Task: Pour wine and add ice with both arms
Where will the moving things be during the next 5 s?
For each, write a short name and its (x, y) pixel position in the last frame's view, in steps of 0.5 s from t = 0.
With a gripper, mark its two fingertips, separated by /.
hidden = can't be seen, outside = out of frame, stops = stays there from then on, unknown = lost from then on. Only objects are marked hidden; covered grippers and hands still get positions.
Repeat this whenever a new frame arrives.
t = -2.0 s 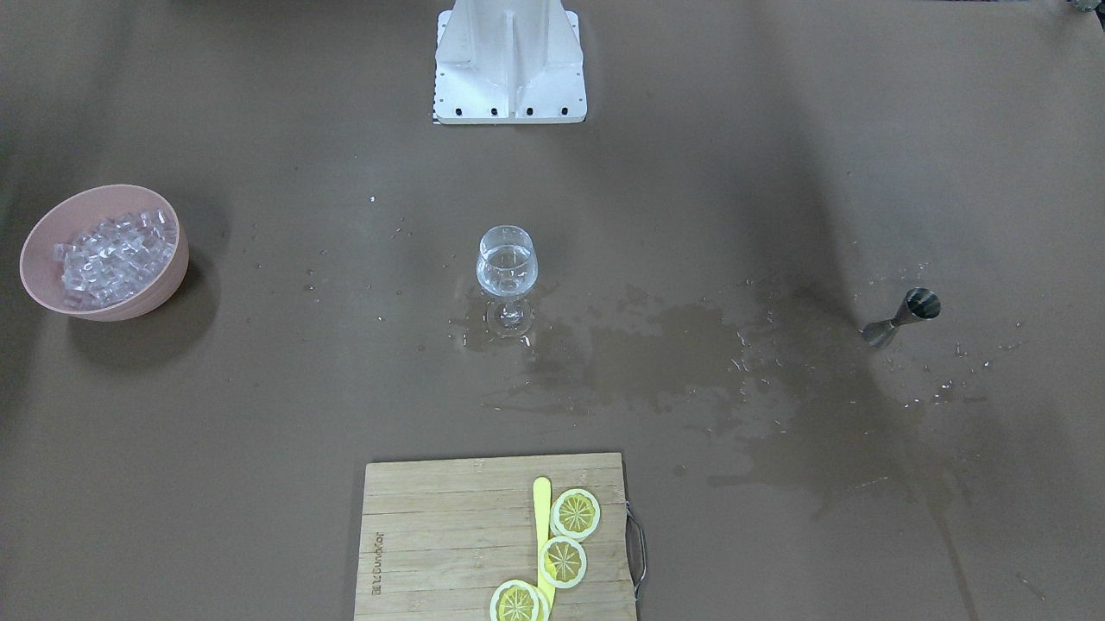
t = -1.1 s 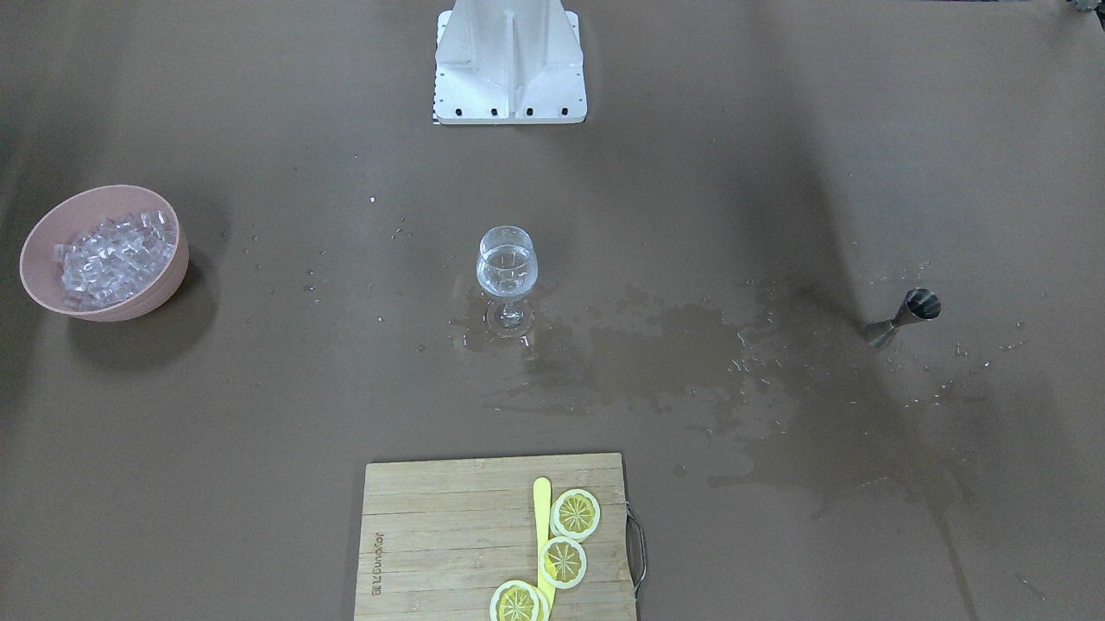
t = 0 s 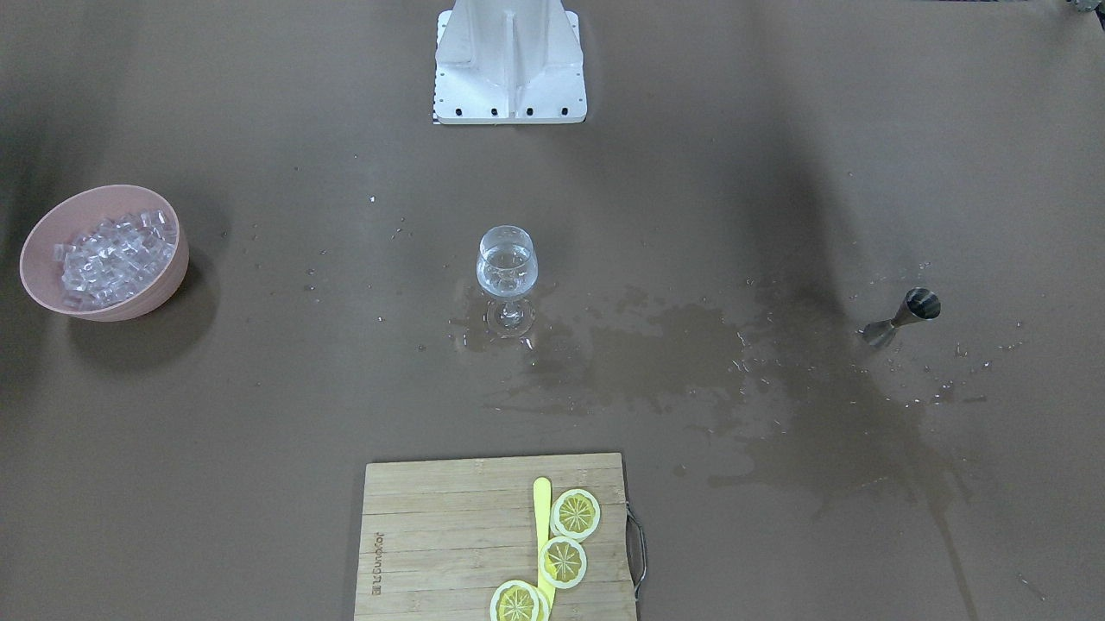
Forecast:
robot's left gripper: outside outside/(1055, 282) (1060, 307)/(997, 276) (1026, 301)/(964, 270) (974, 308)/(914, 278) (957, 316)/(897, 288) (952, 332)/(892, 307) (933, 337)/(876, 312) (922, 342)/(874, 320) (906, 343)/(879, 330) (895, 340)/(881, 333)

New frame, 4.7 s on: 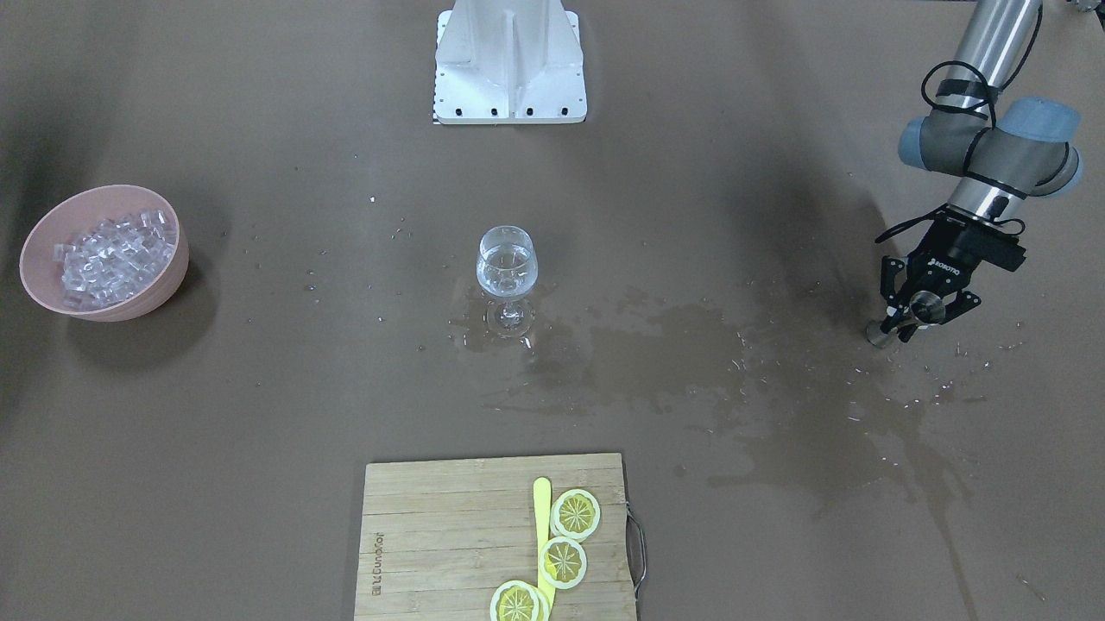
steel jigger: (905, 319) (886, 315) (868, 310) (857, 320) (850, 337) (866, 352) (763, 324) (642, 290) (579, 272) (563, 265) (557, 258)
robot's left gripper: (898, 340)/(883, 334) (890, 340)/(876, 333) (857, 331)/(844, 323) (831, 336)/(817, 326) (834, 362)/(819, 351) (854, 385)/(837, 374) (786, 368)/(769, 357) (627, 317)/(613, 309) (581, 302)/(570, 297) (566, 294)/(558, 291) (565, 296)/(561, 294)

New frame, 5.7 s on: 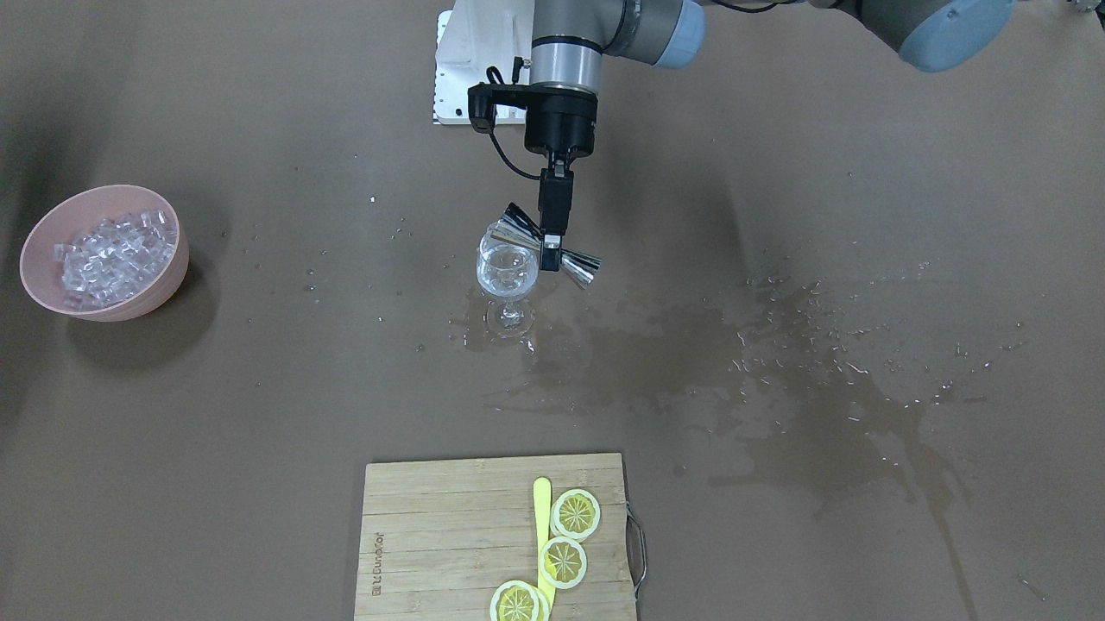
steel jigger: (547, 247) (550, 247) (553, 247) (556, 247) (605, 262) (662, 279) (717, 301) (778, 326) (862, 365) (923, 388) (956, 393)
robot's left gripper: (550, 272)/(550, 272) (553, 273)/(554, 272) (560, 276)/(562, 275) (561, 274)/(564, 274) (594, 280)/(583, 280) (679, 309)/(661, 308) (743, 335)/(725, 334) (774, 358)/(756, 355) (840, 398)/(824, 395) (948, 412)/(932, 411) (981, 408)/(965, 408)
robot's right gripper: outside outside outside outside outside outside outside (33, 296)/outside (110, 280)/(43, 297) (111, 263)/(44, 281) (110, 258)/(44, 275)

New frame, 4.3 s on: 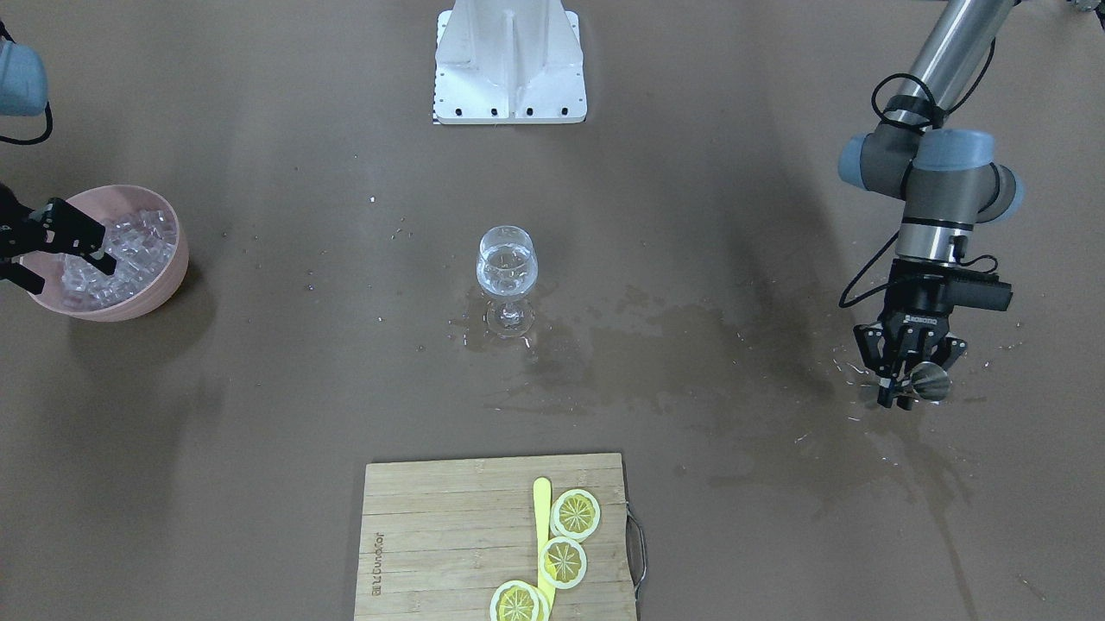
steel jigger: (908, 386) (941, 391) (973, 395) (974, 394) (963, 390) (953, 386) stops
robot's left gripper: (897, 408)/(881, 406) (976, 405)/(960, 404) (980, 415)/(964, 415) (966, 416)/(951, 416) (959, 415)/(943, 415) (966, 411)/(927, 410) (971, 390)/(910, 386) (977, 354)/(921, 344) (1057, 331)/(1003, 322) (1102, 308)/(1038, 300) outside/(1043, 292)
robot's right gripper: (112, 272)/(45, 289) (110, 259)/(44, 277) (110, 256)/(43, 274) (110, 254)/(43, 272) (111, 254)/(44, 272) (111, 253)/(44, 272) (111, 253)/(44, 272) (110, 253)/(43, 272) (108, 256)/(40, 273) (119, 255)/(53, 271) (121, 238)/(58, 250)

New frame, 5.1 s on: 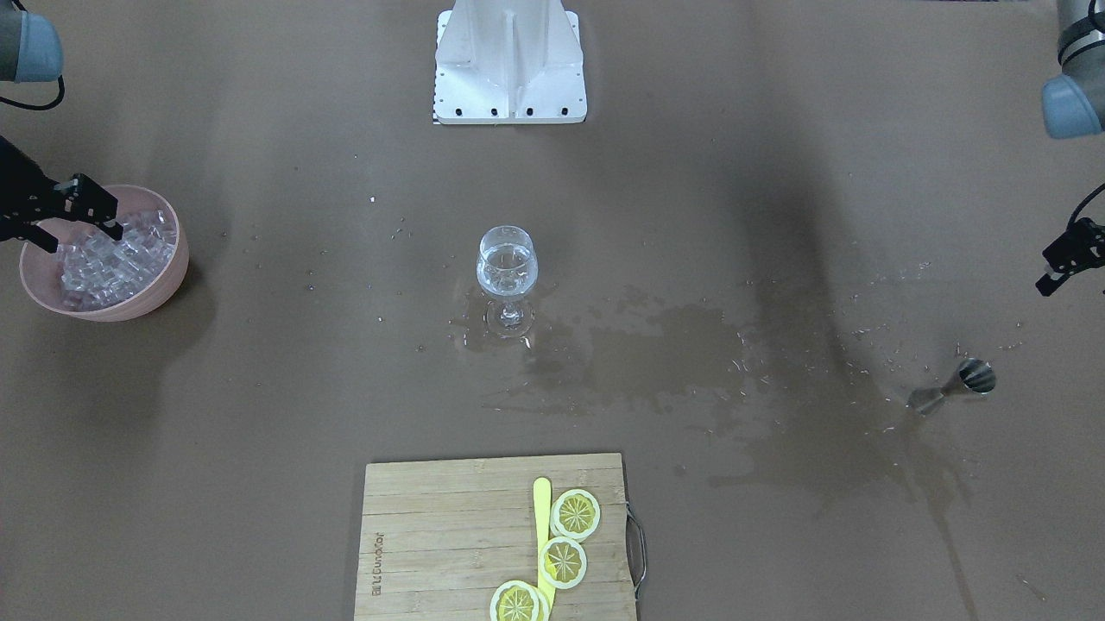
clear ice cube: (97, 247) (97, 247) (97, 247) (97, 247) (98, 247) (99, 248) (100, 248) (99, 245) (99, 241) (144, 243) (262, 240)
robot's right gripper: (118, 234)/(58, 245) (124, 232)/(73, 241) (126, 234)/(76, 243) (125, 236)/(79, 244) (121, 240)/(88, 245) (123, 243)/(88, 249) (120, 245)/(88, 251) (117, 247)/(95, 250) (114, 241)/(91, 246) (146, 243)/(121, 248) (293, 230)/(266, 234)

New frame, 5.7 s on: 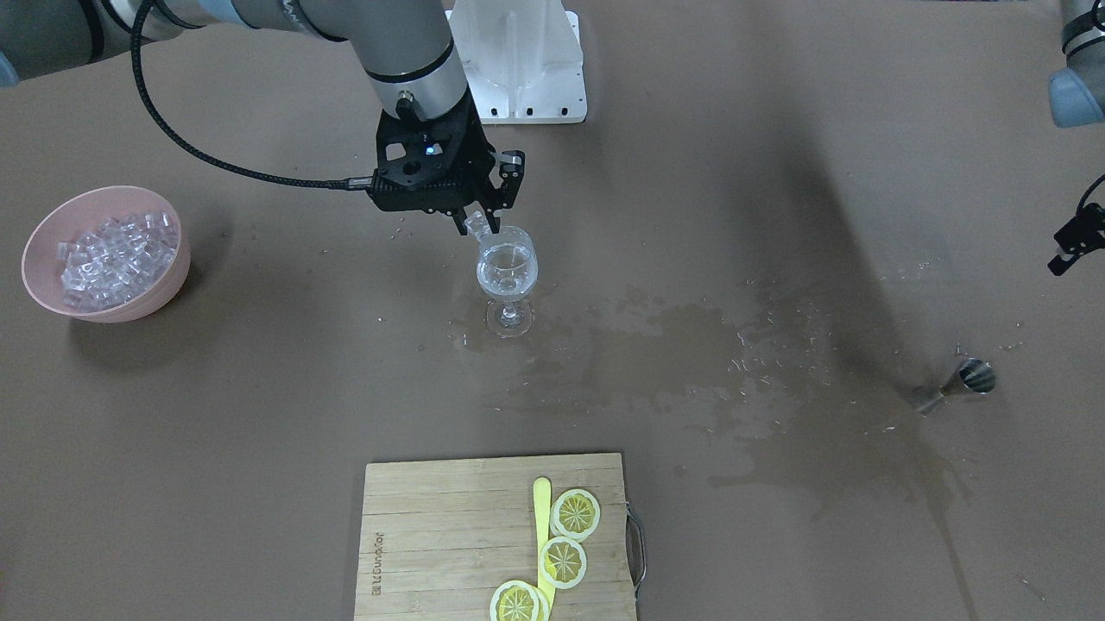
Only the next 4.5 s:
clear ice cube: (478, 228) (489, 245) (500, 261) (506, 271) stops
robot's left gripper: outside/(1056, 272) outside/(1059, 274) outside/(1063, 275) outside/(1074, 284) outside/(1074, 296) outside/(1052, 276) outside/(1053, 259) outside/(1053, 236) stops
robot's right gripper: (494, 233)/(467, 234) (522, 235)/(496, 236) (525, 236)/(494, 237) (529, 239)/(454, 241) (338, 296)/(257, 298) (79, 321)/outside outside outside outside outside

